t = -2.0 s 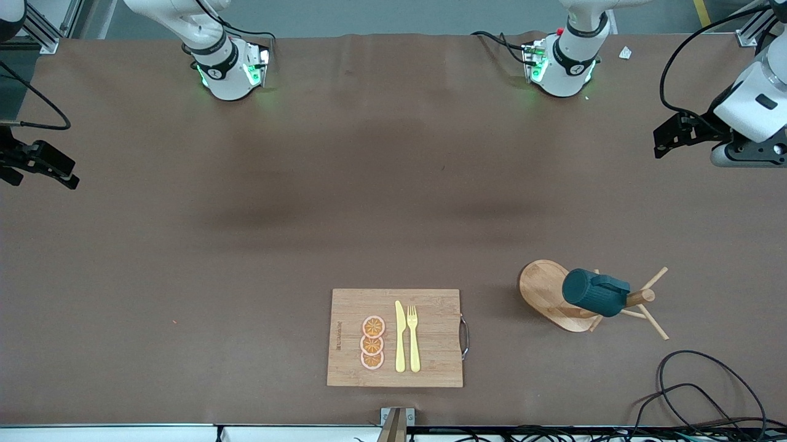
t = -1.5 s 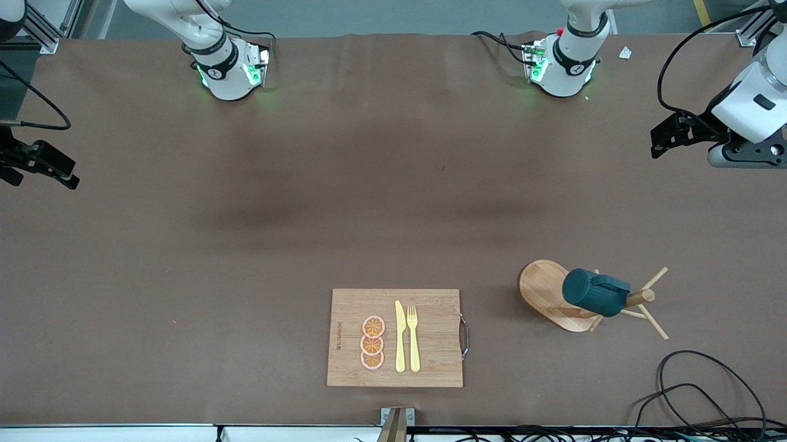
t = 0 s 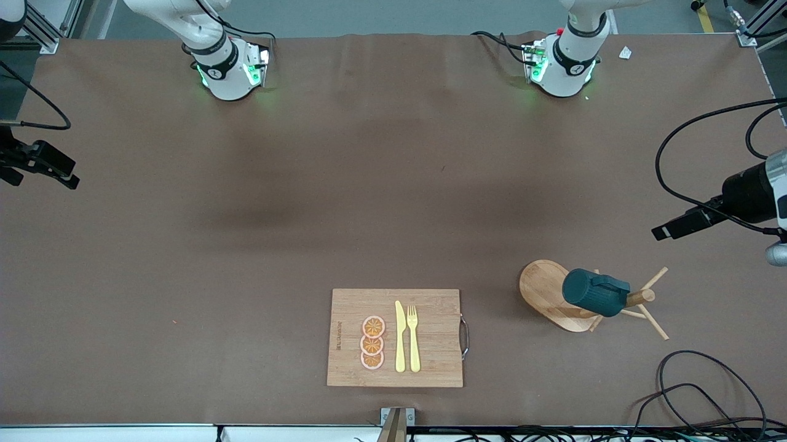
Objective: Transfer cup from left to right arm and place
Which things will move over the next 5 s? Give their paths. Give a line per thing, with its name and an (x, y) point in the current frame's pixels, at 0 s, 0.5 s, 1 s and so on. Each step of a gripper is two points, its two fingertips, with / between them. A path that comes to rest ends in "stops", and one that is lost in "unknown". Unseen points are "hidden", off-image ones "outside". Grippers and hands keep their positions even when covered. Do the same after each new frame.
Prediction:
dark teal cup: (595, 292) (595, 292) (595, 292) (595, 292) (595, 292) (595, 292) (584, 289) (573, 287) (540, 277) (495, 269) (461, 274)
robot's left gripper: (655, 235)/(687, 218) (653, 271)/(666, 241) (628, 303)/(627, 263) (602, 310)/(602, 270) (597, 308)/(597, 269) (593, 308)/(594, 269) (592, 308)/(592, 273) (586, 308)/(587, 274) (534, 293)/(543, 261) (483, 281)/(500, 254) (441, 277)/(463, 256)

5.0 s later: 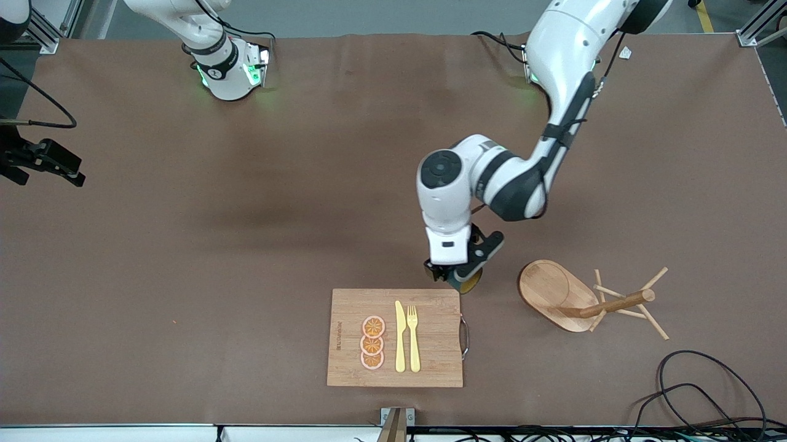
dark teal cup: (462, 274) (440, 273) (410, 250) (395, 236) (391, 231) stops
robot's left gripper: (443, 277)/(465, 256) (421, 278)/(445, 261) (390, 255)/(416, 241) (381, 242)/(407, 232) (371, 225)/(401, 215) (356, 194)/(387, 180) (390, 206)/(423, 183) (490, 260)/(526, 233) (590, 271)/(629, 244) (629, 247)/(677, 232) (657, 203)/(711, 195)
robot's right gripper: (27, 181)/(80, 182) (36, 179)/(87, 180) (37, 178)/(88, 179) (37, 178)/(88, 179) (38, 179)/(89, 180) (39, 179)/(90, 180) (56, 191)/(105, 192) (161, 219)/(203, 225) (301, 215)/(334, 234) (364, 228)/(391, 249) (384, 226)/(411, 246)

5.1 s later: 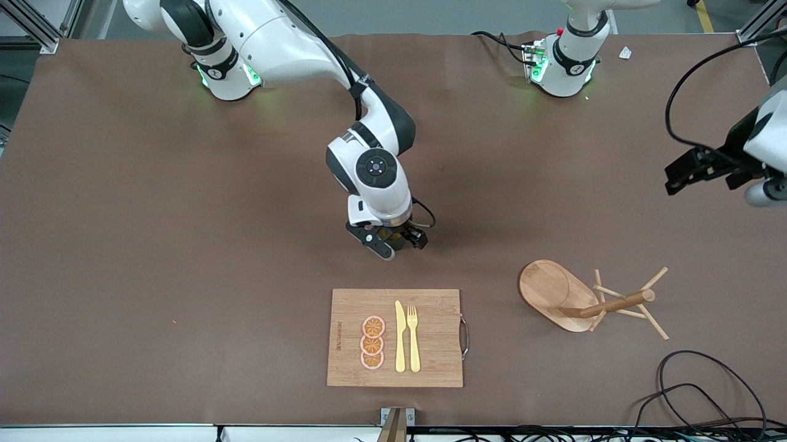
dark teal cup: (391, 230) (391, 230) (382, 236) (329, 260) (235, 282) (189, 290) stops
robot's left gripper: (667, 192)/(723, 187) (675, 158)/(729, 154) (669, 154)/(724, 151) (657, 151)/(711, 149) (658, 147)/(712, 145) (662, 145)/(716, 143) stops
robot's right gripper: (388, 224)/(415, 244) (398, 231)/(412, 240) (402, 237)/(405, 238) (338, 261)/(340, 262) (228, 285)/(230, 285) (185, 291)/(187, 291) (192, 282)/(195, 281) (179, 284)/(200, 283) (128, 276)/(169, 273) (71, 233)/(118, 230) (46, 192)/(95, 190)

